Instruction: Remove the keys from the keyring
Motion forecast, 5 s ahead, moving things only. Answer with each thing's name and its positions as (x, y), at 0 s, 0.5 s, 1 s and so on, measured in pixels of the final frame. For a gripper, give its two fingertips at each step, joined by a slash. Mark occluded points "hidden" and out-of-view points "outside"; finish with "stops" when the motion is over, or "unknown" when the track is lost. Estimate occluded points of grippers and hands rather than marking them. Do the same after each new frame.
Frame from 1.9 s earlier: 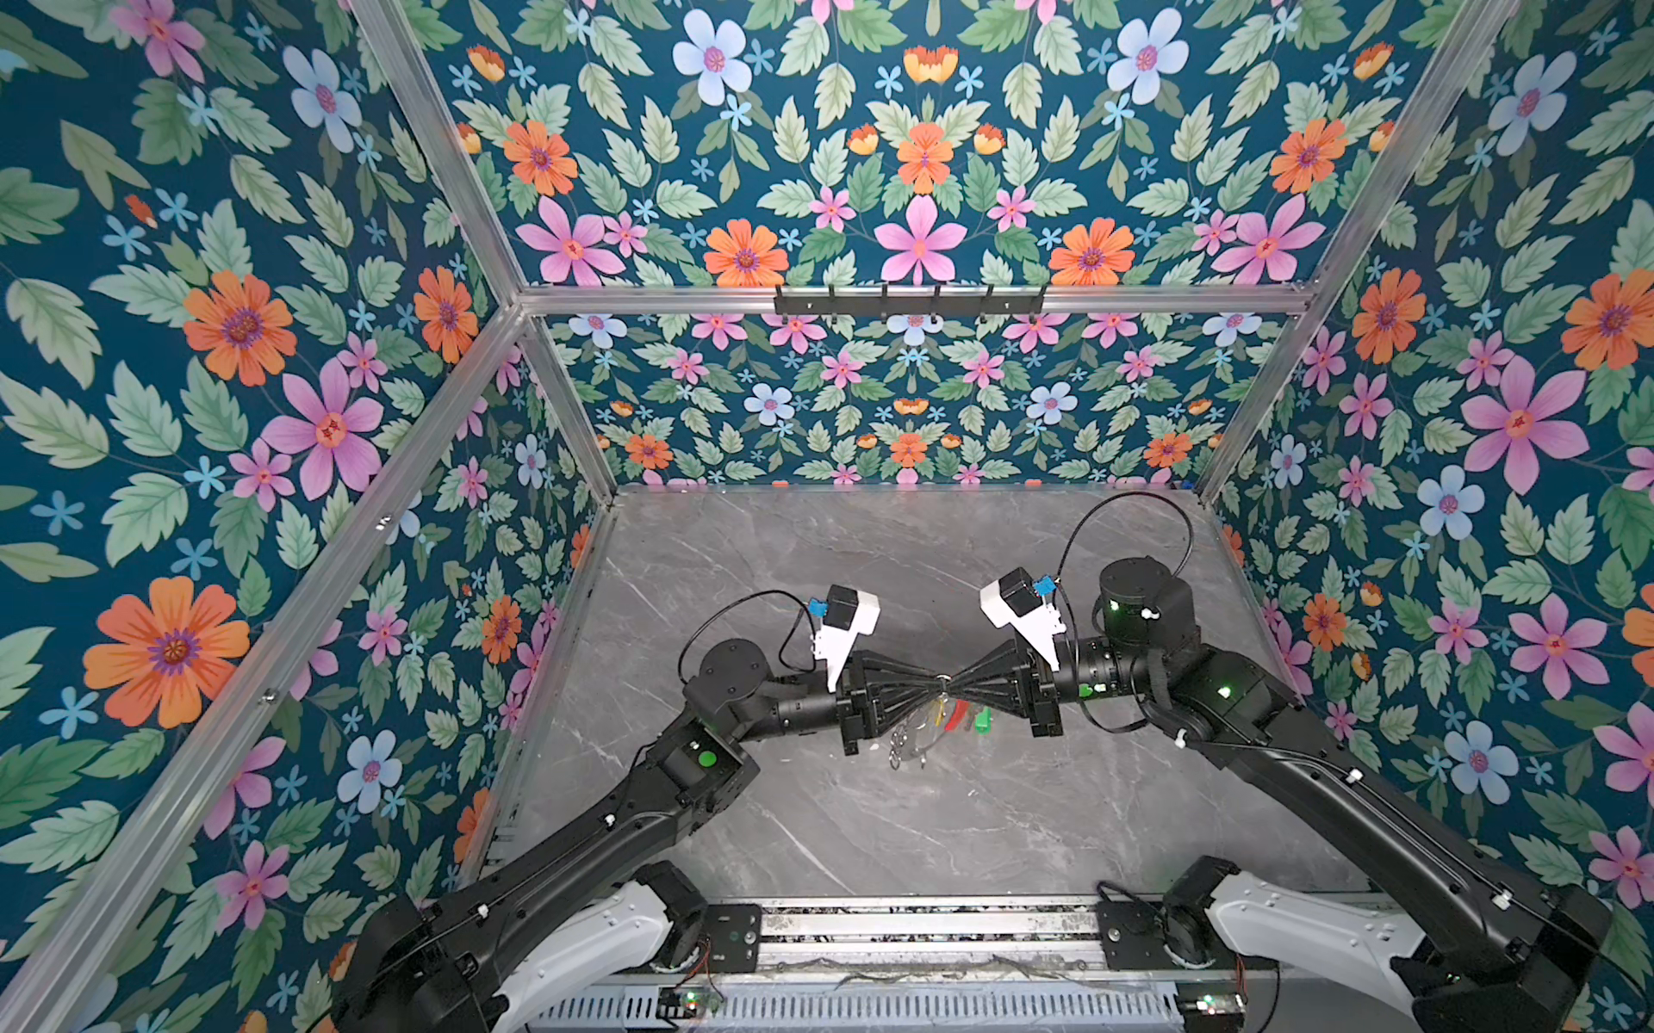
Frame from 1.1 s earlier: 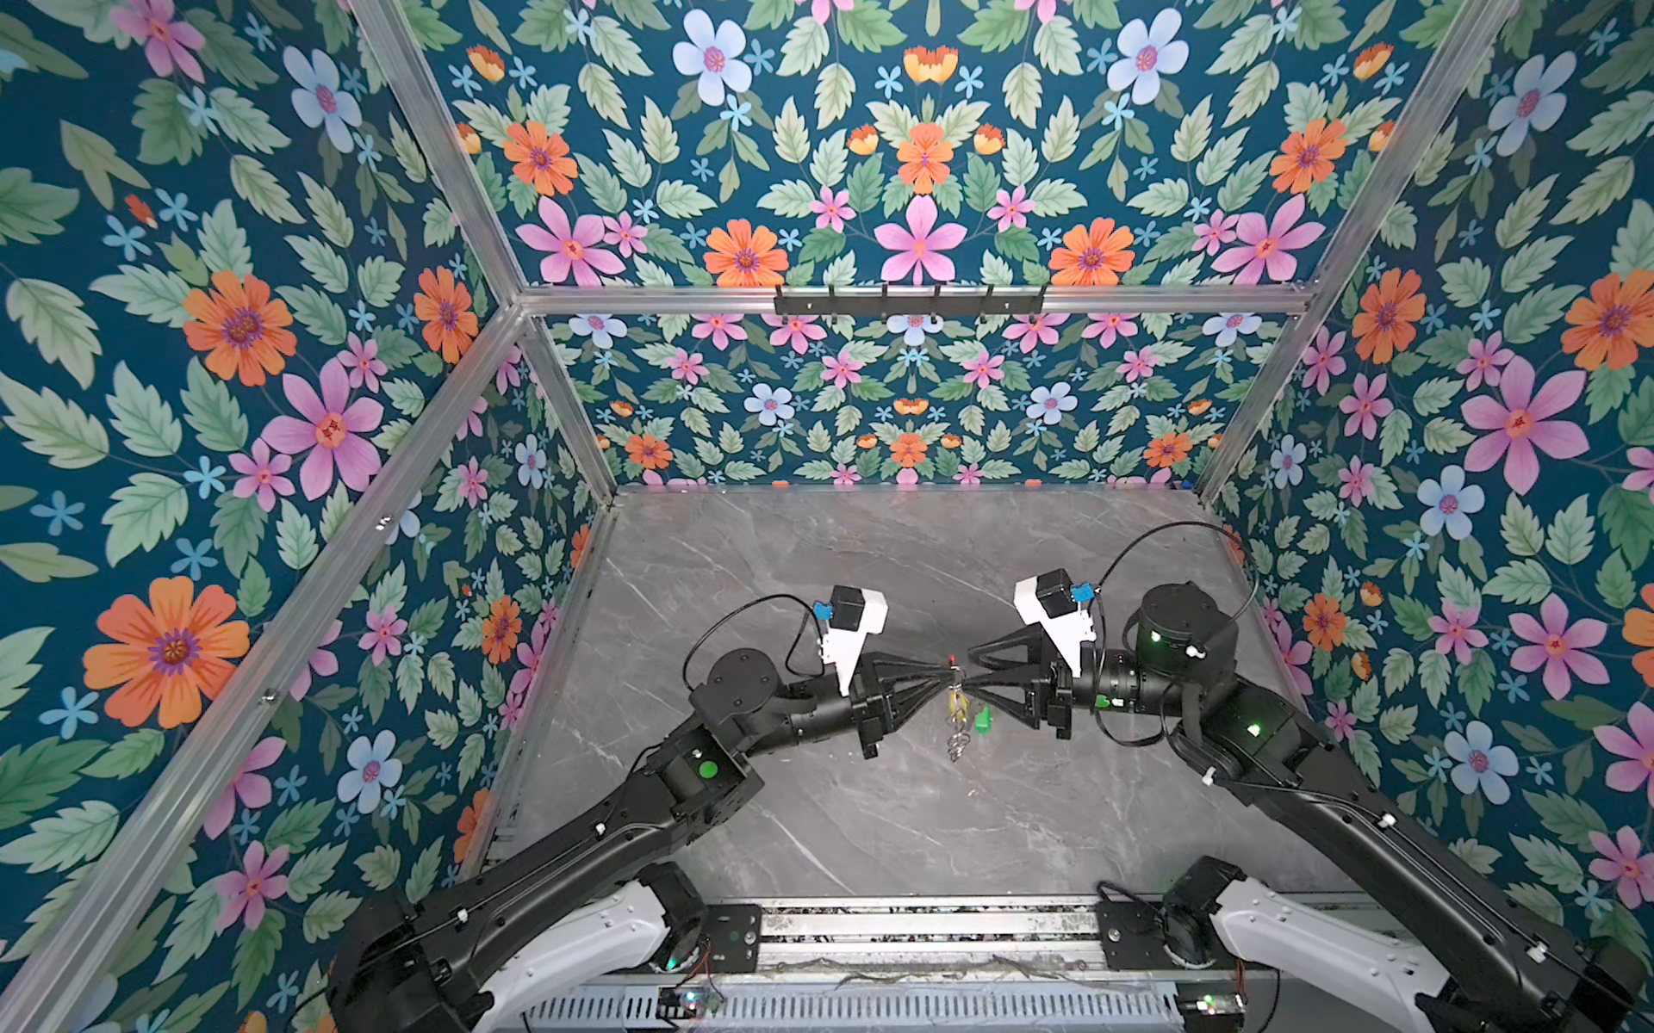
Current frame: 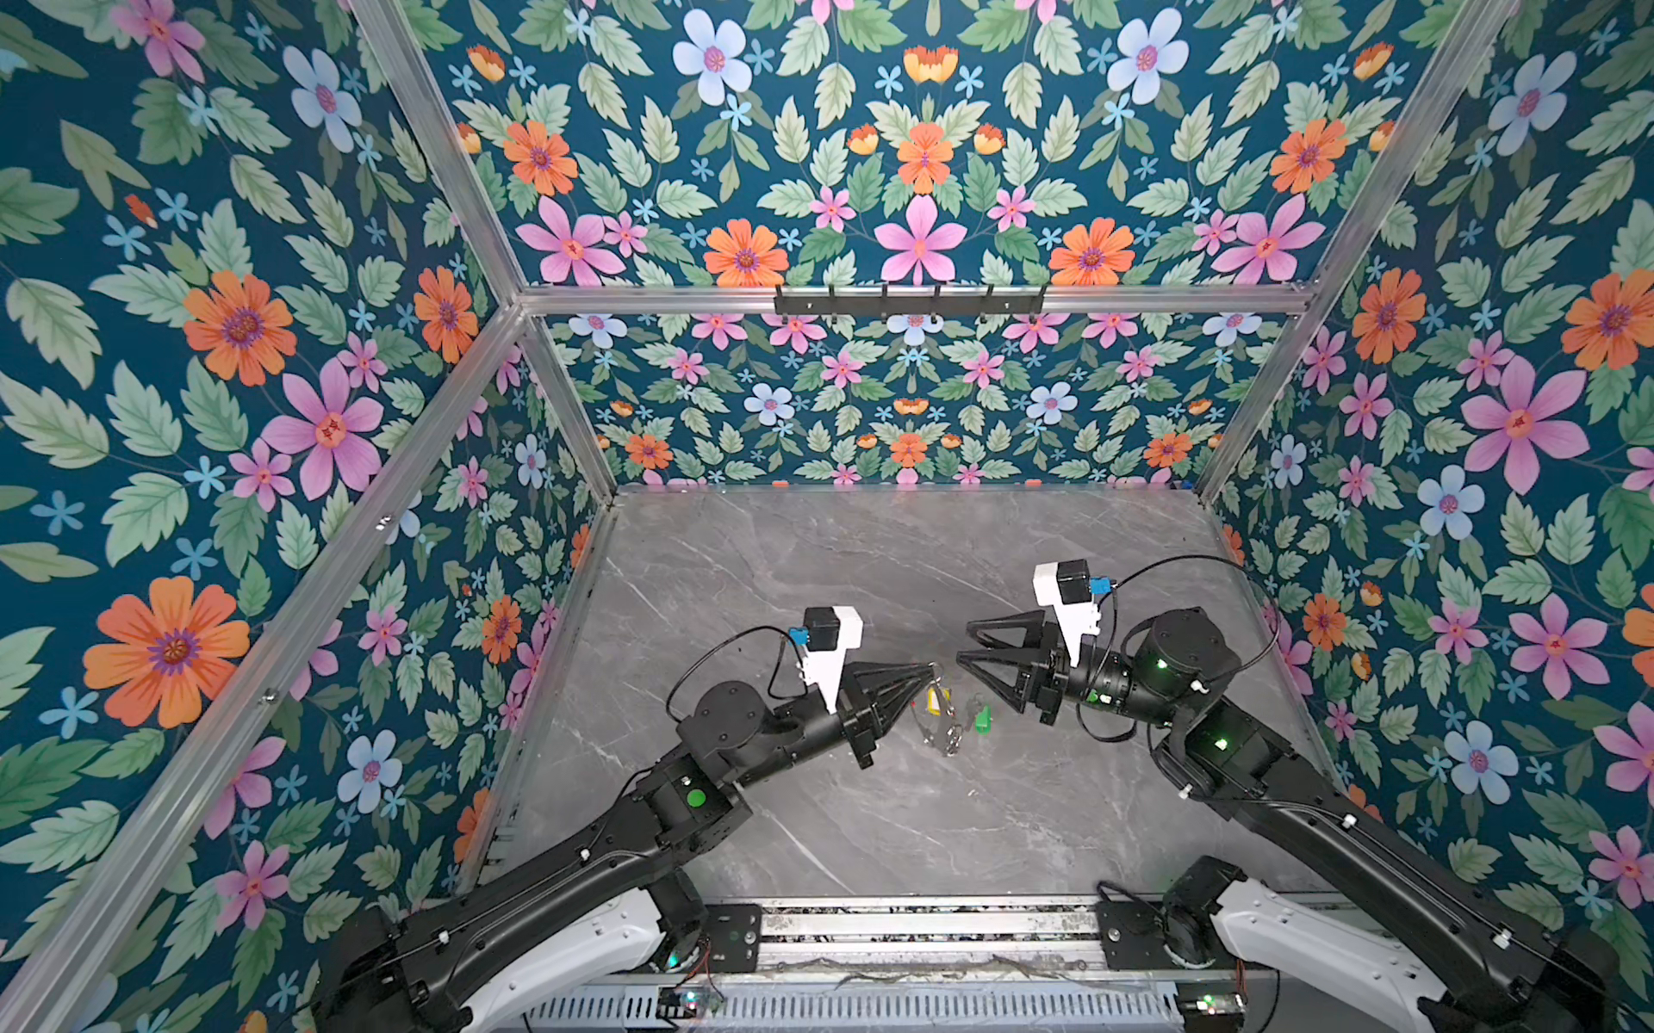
large metal keyring: (943, 713) (926, 713) (933, 715) (932, 720) (937, 737) (949, 747) (949, 742) (939, 718) stops
key with yellow tag: (933, 697) (933, 697) (928, 695) (935, 705) (948, 723) (954, 734) (953, 729) (940, 703) (931, 687) stops
key with red tag: (936, 679) (933, 670) (928, 671) (937, 684) (952, 715) (959, 724) (955, 717) (939, 677) (927, 656) (929, 659) (933, 671)
robot's left gripper: (932, 670)/(932, 671) (927, 669)/(928, 670) (926, 668)/(926, 668) (909, 665)/(919, 684) (932, 684)/(942, 702) (947, 699)/(954, 715) (956, 710)/(956, 711) (945, 684)/(945, 685) (927, 659)/(927, 660) stops
robot's right gripper: (958, 655)/(966, 630) (939, 673)/(937, 655) (933, 670)/(932, 670) (942, 676)/(942, 675) (954, 699)/(954, 699) (959, 711)/(959, 710) (959, 712)/(959, 711) (956, 702)/(959, 671) (948, 675)/(958, 643) (939, 660)/(943, 640) (931, 660)/(931, 652)

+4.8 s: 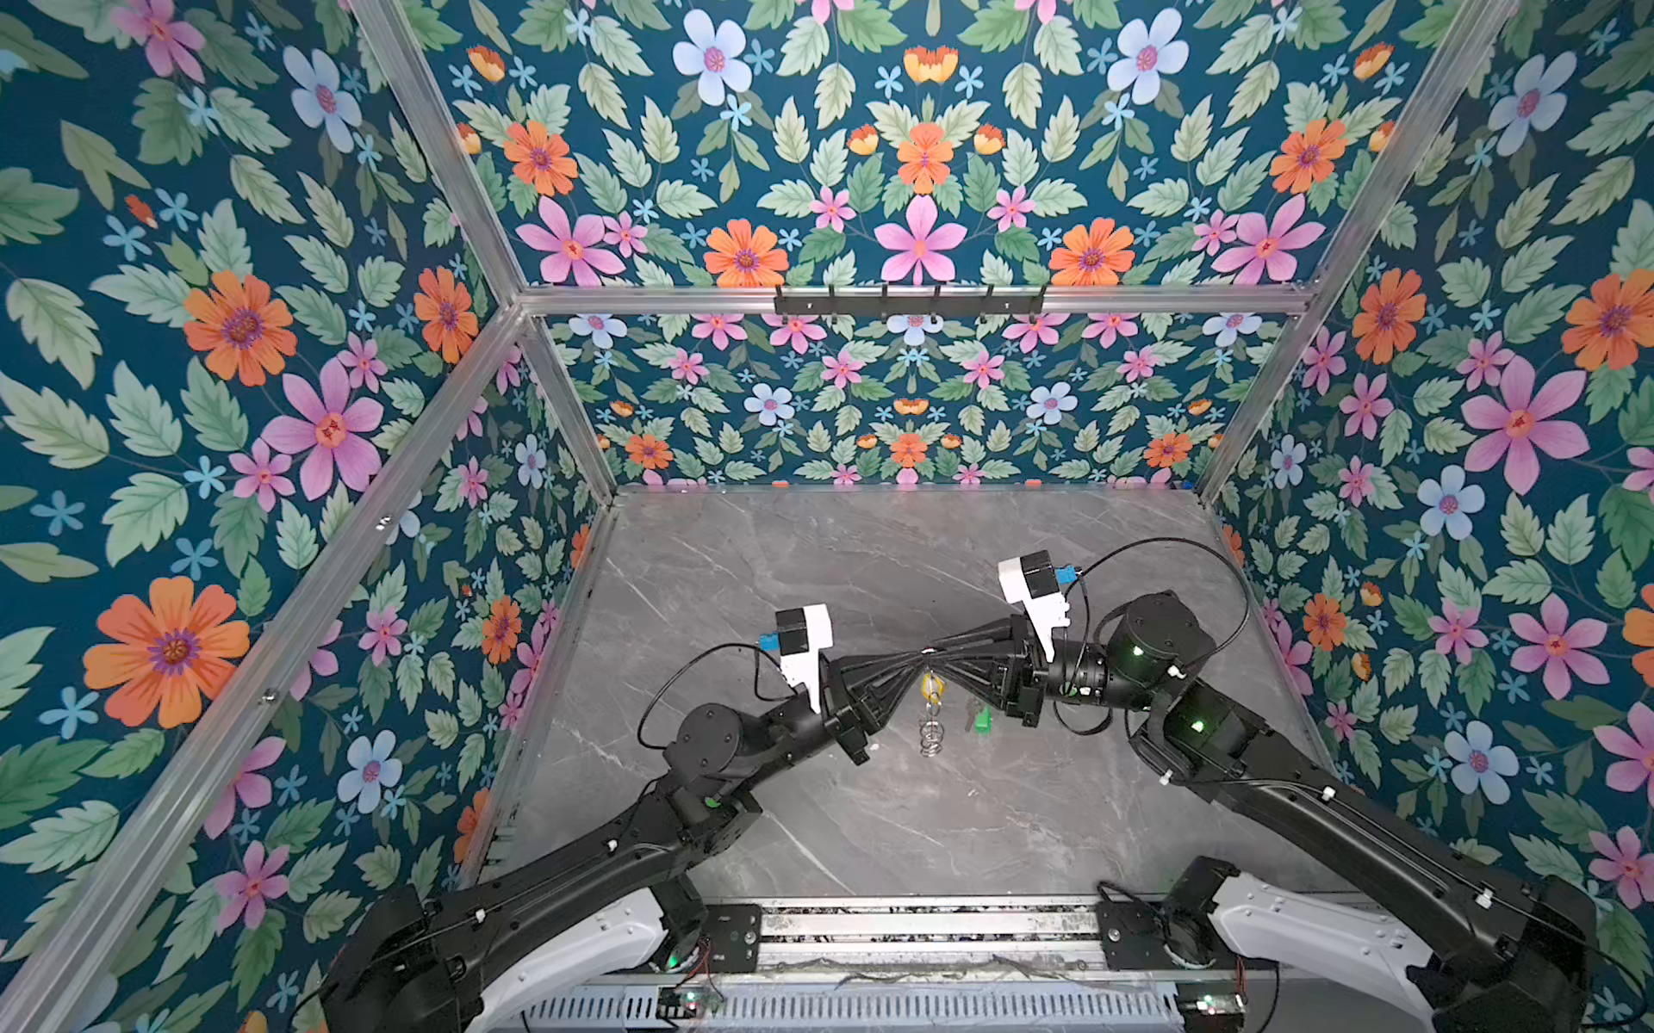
large metal keyring: (930, 708) (935, 716) (940, 723) (946, 732) (951, 740) (948, 731) (939, 711) (936, 702) (931, 702) (931, 702) (945, 713)
key with yellow tag: (930, 684) (940, 697) (950, 710) (957, 721) (960, 728) (952, 717) (937, 694) (933, 683) (936, 682) (934, 683) (945, 695)
key with red tag: (928, 664) (941, 683) (954, 701) (961, 710) (959, 705) (949, 689) (934, 667) (926, 654) (928, 651) (927, 651) (933, 671)
robot's left gripper: (925, 658)/(925, 658) (922, 660)/(922, 660) (904, 656)/(915, 678) (932, 675)/(944, 697) (955, 706)/(957, 711) (950, 700)/(950, 700) (926, 667)/(926, 667) (927, 656)/(927, 656) (928, 657)/(928, 657) (925, 658)/(926, 658) (915, 650)/(923, 671)
robot's right gripper: (930, 659)/(932, 648) (930, 660)/(930, 659) (946, 670)/(946, 669) (956, 698)/(956, 697) (961, 710)/(961, 709) (961, 712)/(963, 682) (966, 685)/(976, 657) (957, 654)/(964, 627) (941, 653)/(941, 639) (939, 656)/(939, 648) (950, 656)/(950, 655)

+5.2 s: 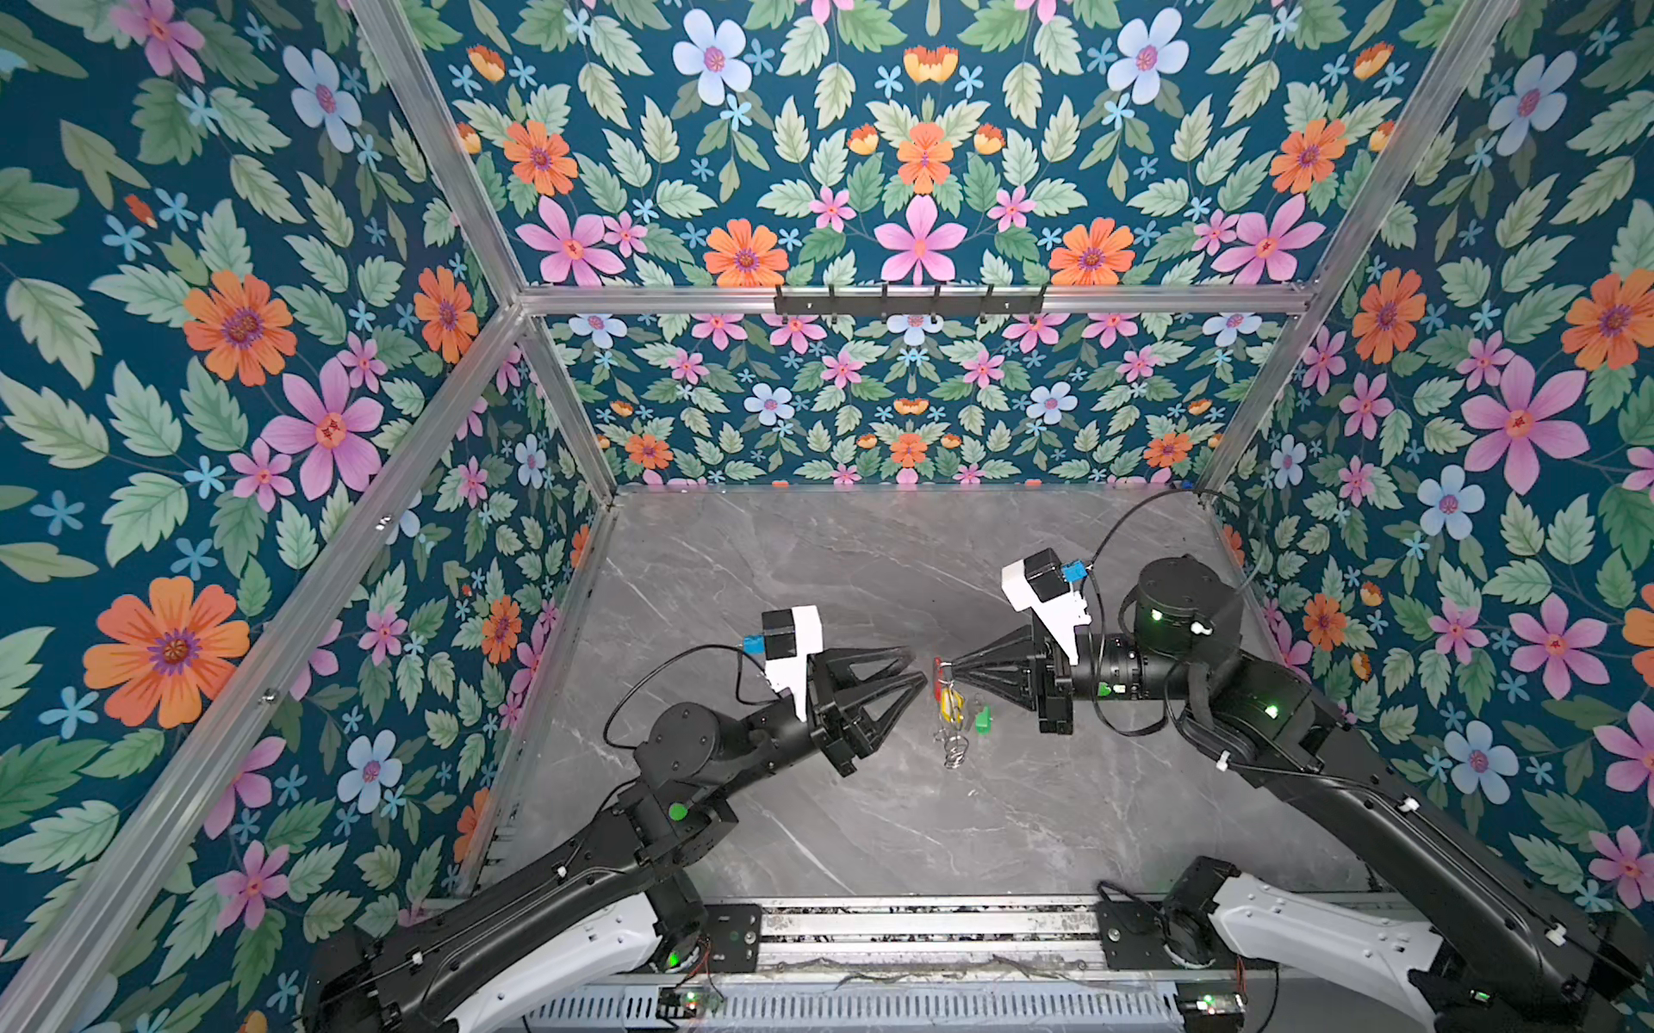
key with red tag: (938, 684) (948, 726) (945, 713) (941, 700) (937, 686) (929, 670) (921, 656) (915, 656) (922, 667) (946, 700) (955, 709)
robot's left gripper: (915, 653)/(925, 676) (943, 681)/(954, 701) (952, 702)/(956, 710) (955, 709)/(956, 709) (934, 682)/(934, 682) (928, 669)/(928, 669) (926, 664)/(927, 664) (926, 664)/(926, 664) (914, 658)/(920, 669) (931, 668)/(941, 687) (945, 688)/(953, 701)
robot's right gripper: (954, 670)/(954, 669) (959, 705)/(960, 704) (963, 705)/(963, 703) (963, 710)/(965, 695) (950, 677)/(956, 650) (941, 663)/(941, 644) (935, 659)/(935, 651) (937, 653)/(936, 646) (943, 657)/(943, 656) (955, 679)/(955, 678) (962, 696)/(962, 695)

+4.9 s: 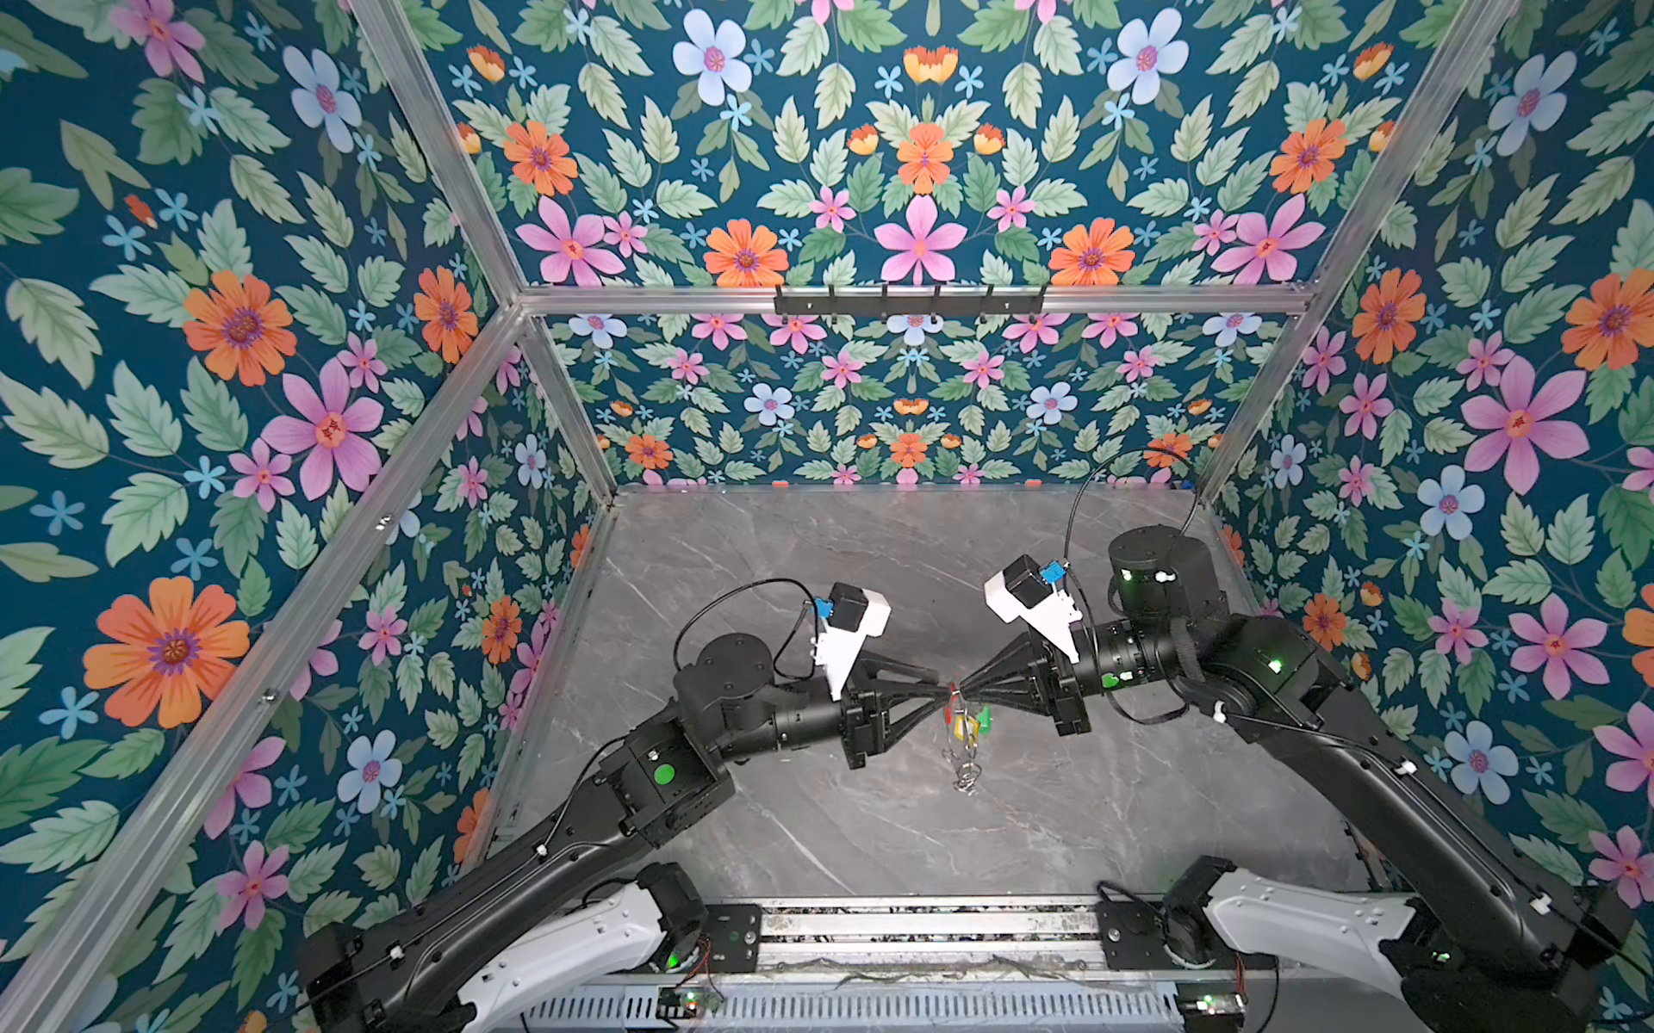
large metal keyring: (961, 741) (959, 741) (954, 734) (922, 676) (920, 677) (917, 676) (912, 671) (908, 674) (906, 683) (905, 694) (908, 706)
key with yellow tag: (964, 723) (959, 728) (959, 719) (925, 663) (921, 660) (917, 660) (914, 657) (912, 662) (911, 674) (911, 685) (915, 693)
key with red tag: (954, 708) (958, 712) (947, 689) (907, 656) (892, 657) (884, 657) (880, 655) (885, 650) (897, 644) stops
robot's left gripper: (941, 681)/(950, 697) (952, 699)/(954, 704) (949, 694)/(949, 694) (915, 642)/(915, 643) (919, 637)/(919, 637) (917, 636)/(917, 636) (910, 630)/(911, 630) (907, 628)/(907, 628) (900, 645)/(901, 645) (899, 665)/(899, 665) (906, 680)/(906, 681)
robot's right gripper: (963, 692)/(963, 691) (960, 696)/(960, 695) (957, 698)/(959, 671) (936, 689)/(952, 652) (925, 674)/(940, 649) (928, 665)/(929, 664) (923, 667)/(925, 665) (916, 667)/(917, 666) (903, 698)/(914, 674) (948, 705)/(963, 668) (953, 695)/(954, 664)

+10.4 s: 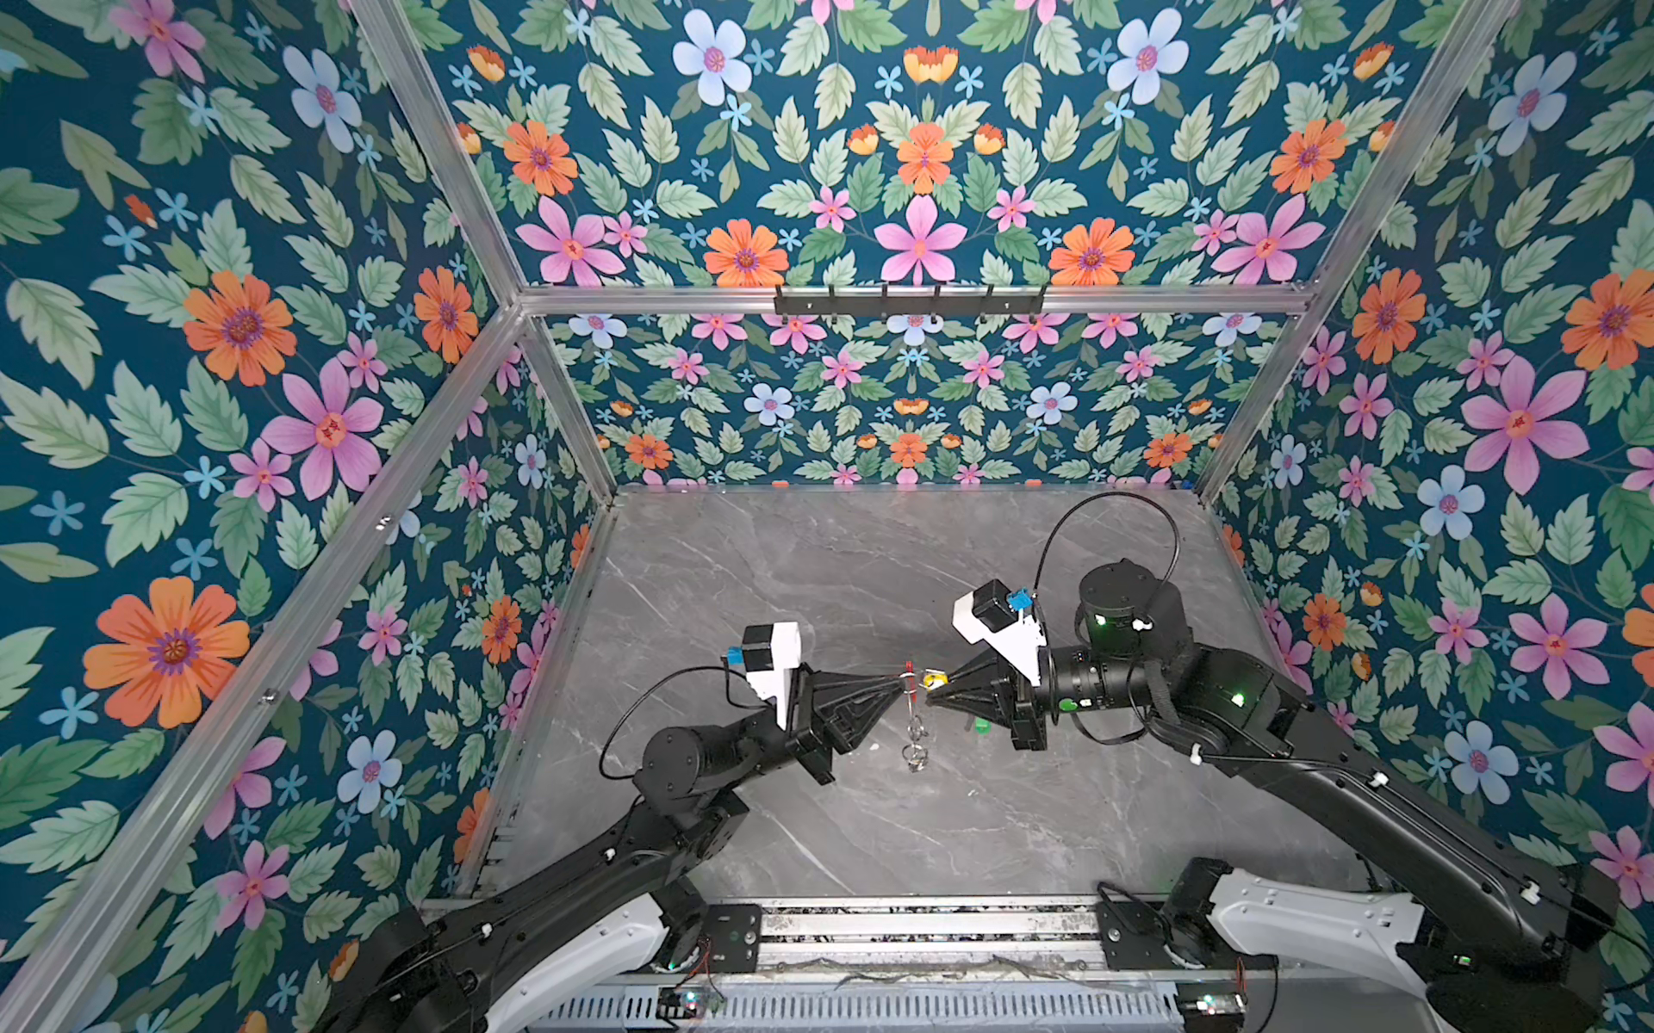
large metal keyring: (912, 723) (902, 713) (894, 710) (893, 709) (883, 705) (877, 699) (888, 697) (892, 695) (902, 709) (912, 722) (927, 727)
key with yellow tag: (933, 679) (923, 682) (912, 684) (904, 684) (898, 686) (897, 685) (895, 680) (889, 682) (907, 689) (926, 697) (945, 708)
key with red tag: (910, 671) (915, 664) (912, 664) (903, 669) (898, 665) (898, 656) (885, 660) (855, 671) (887, 681) (918, 690) (943, 702)
robot's left gripper: (900, 681)/(900, 682) (890, 670)/(890, 670) (888, 663)/(888, 663) (883, 656)/(883, 656) (875, 651)/(875, 652) (876, 651)/(876, 652) (875, 651)/(875, 652) (877, 651)/(877, 651) (878, 652)/(878, 652) (891, 640)/(897, 657) (914, 660)/(922, 672)
robot's right gripper: (932, 694)/(932, 692) (920, 697)/(920, 695) (909, 705)/(909, 703) (900, 704)/(900, 702) (910, 717)/(914, 695) (926, 678)/(932, 640) (903, 654)/(903, 630) (898, 658)/(897, 640) (896, 654)/(896, 652) (926, 668)/(926, 668) (939, 681)/(939, 680)

